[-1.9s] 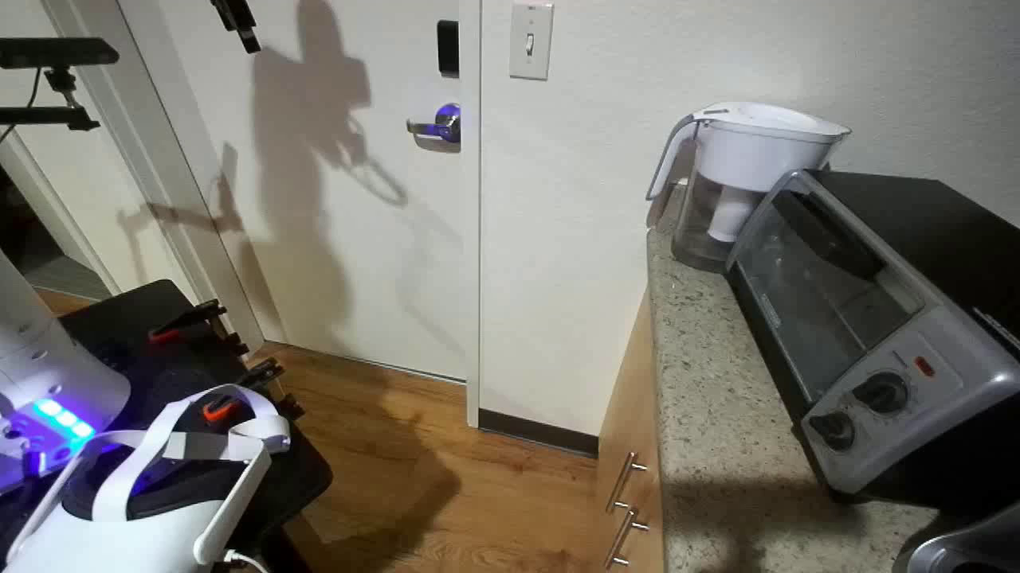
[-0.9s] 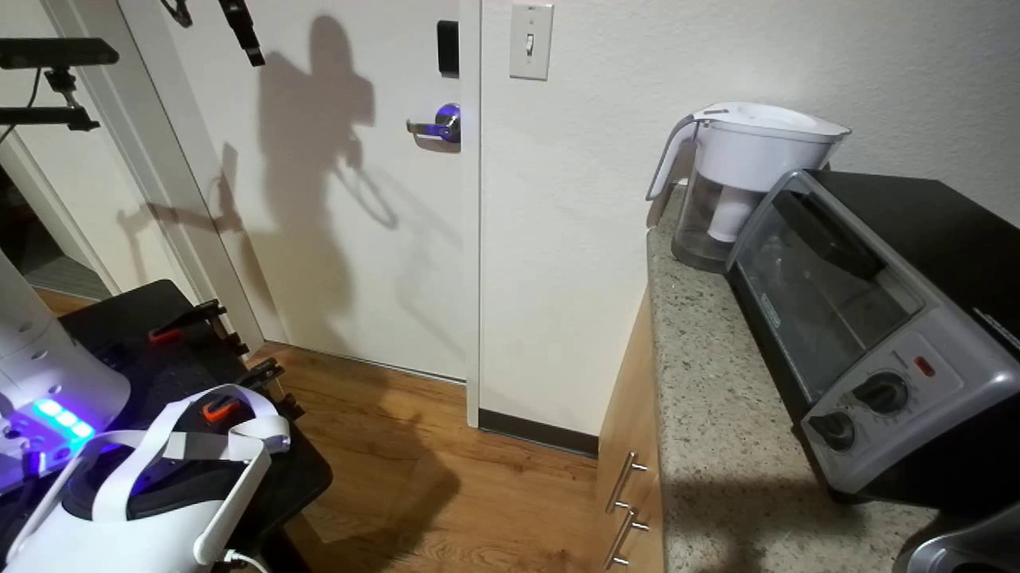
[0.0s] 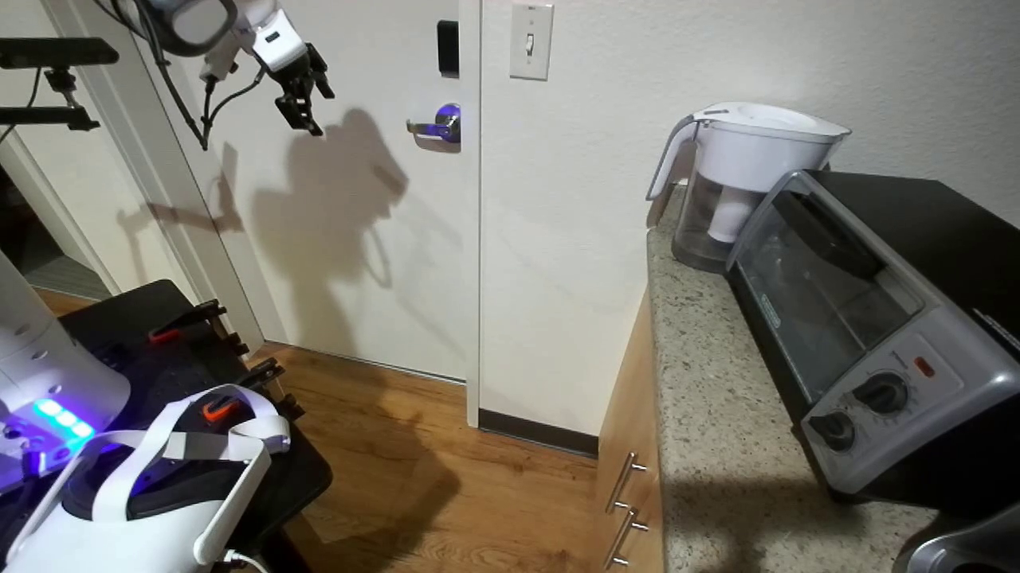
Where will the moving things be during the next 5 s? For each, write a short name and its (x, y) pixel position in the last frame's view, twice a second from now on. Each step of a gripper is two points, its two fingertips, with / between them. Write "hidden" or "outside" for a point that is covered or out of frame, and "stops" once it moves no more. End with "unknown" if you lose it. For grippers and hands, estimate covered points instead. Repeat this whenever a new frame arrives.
gripper: (320, 132)/(330, 98) (331, 145)/(344, 110) (353, 140)/(365, 104) (389, 104)/(401, 65) (409, 78)/(421, 42) (428, 79)/(435, 49) (437, 82)/(440, 63) (438, 78)/(438, 76) (439, 96)/(439, 96) stops

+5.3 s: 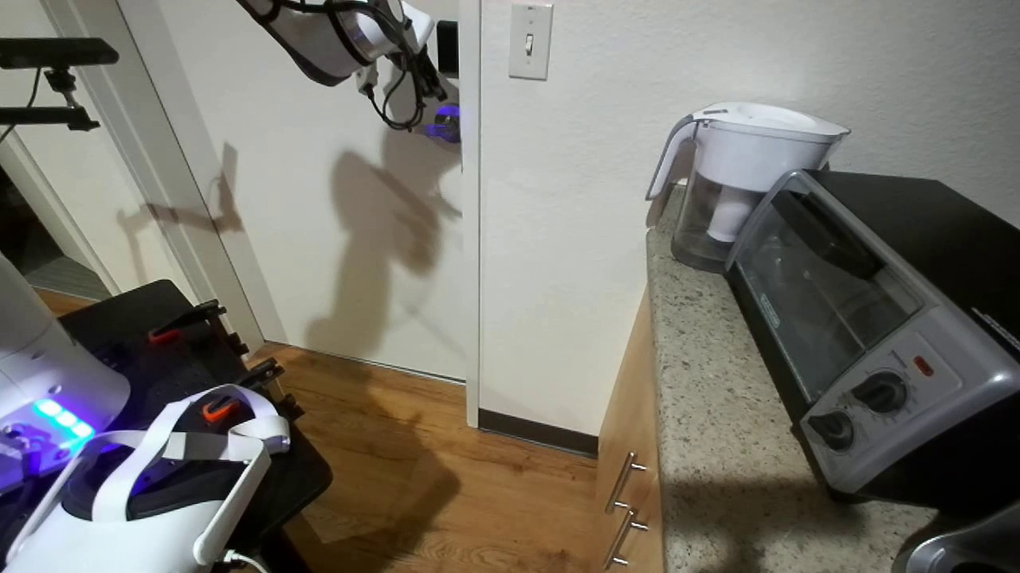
gripper: (443, 97)/(443, 97) (445, 101)/(445, 101) (448, 116)/(448, 115) (438, 121)/(438, 121) (433, 124)/(433, 124) (431, 125)/(431, 125) (433, 122)/(433, 122) (438, 117)/(438, 117) (435, 116)/(435, 116) (435, 124)/(435, 124) (433, 129)/(433, 129)

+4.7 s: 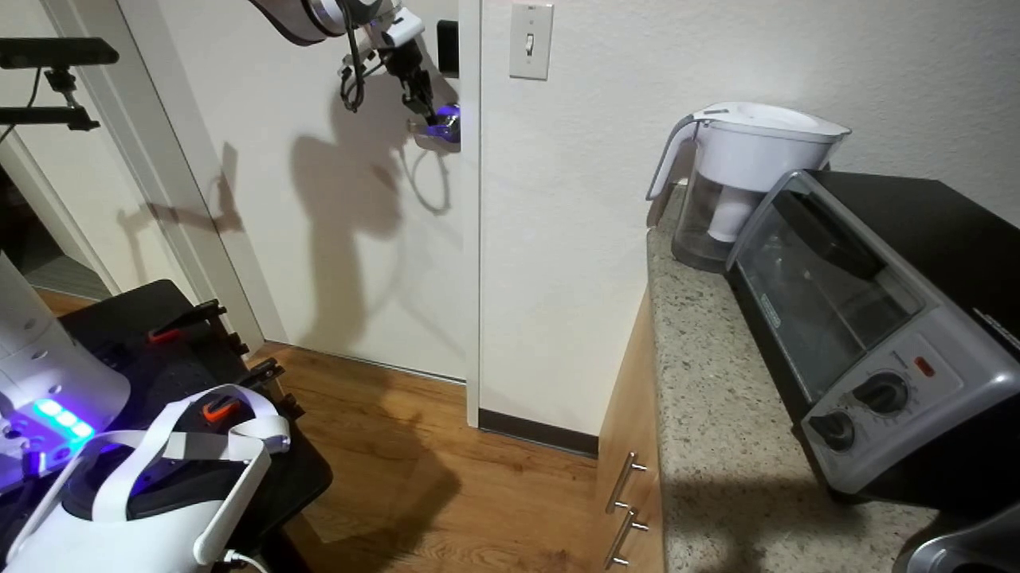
gripper: (434, 124)/(435, 124) (431, 134)/(431, 134) (430, 135)/(430, 135) (431, 135)/(431, 135) (432, 134)/(432, 134) (434, 132)/(434, 132) (441, 124)/(441, 123) (447, 102)/(447, 102) (446, 103)/(446, 103) (435, 124)/(435, 124) (420, 128)/(420, 128)

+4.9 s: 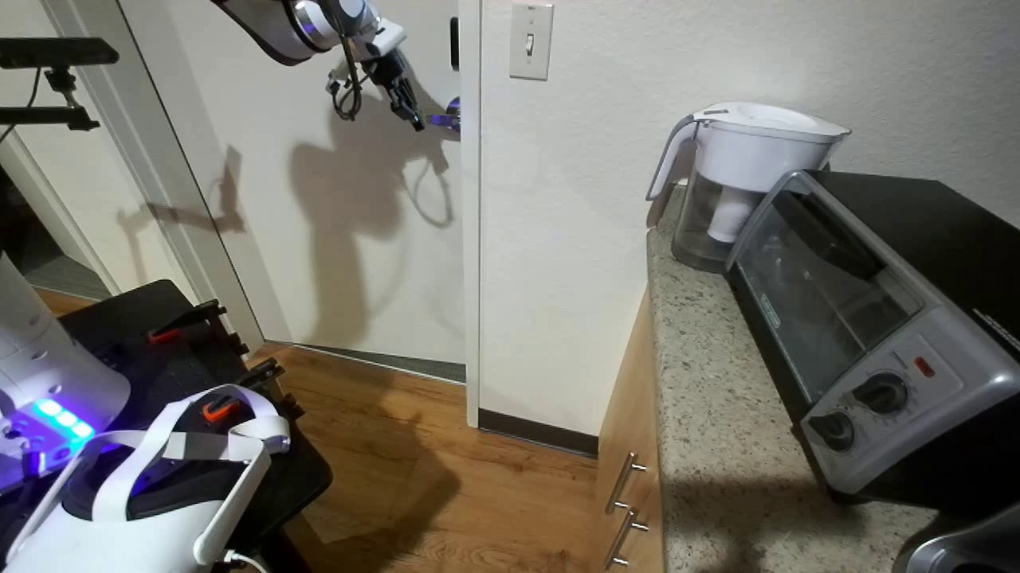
gripper: (421, 129)/(421, 128) (420, 127)/(420, 127) (432, 129)/(432, 129) (438, 126)/(438, 126) (438, 125)/(438, 125) (441, 123)/(441, 122) (448, 108)/(448, 108) (449, 102)/(449, 101) (450, 109)/(450, 109) (446, 119)/(446, 119) (444, 122)/(444, 122)

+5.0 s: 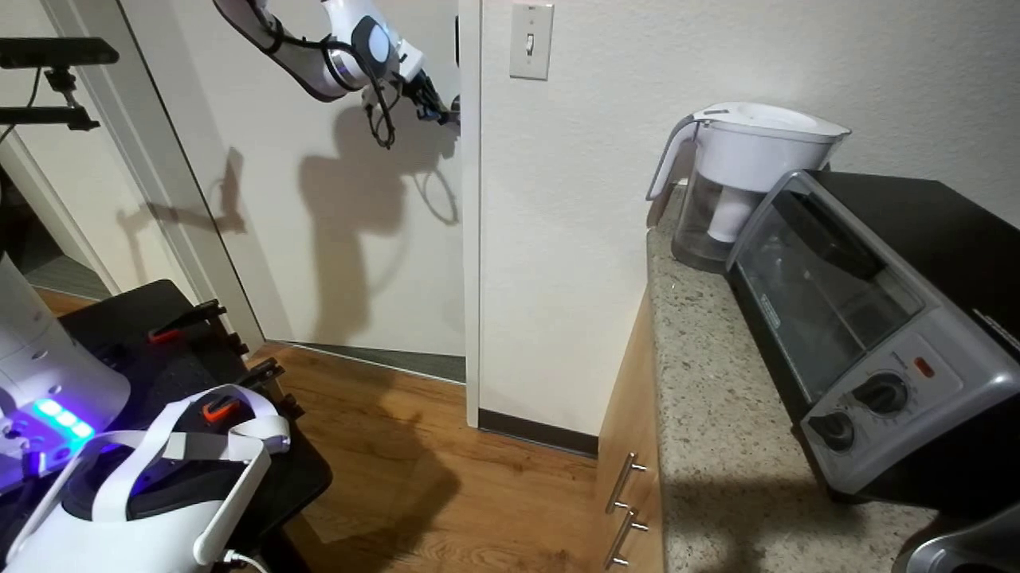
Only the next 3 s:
gripper: (444, 122)/(444, 122) (448, 118)/(448, 117) (452, 108)/(452, 108) (452, 98)/(452, 98) (455, 90)/(455, 90) (447, 78)/(447, 78) (393, 106)/(392, 105)

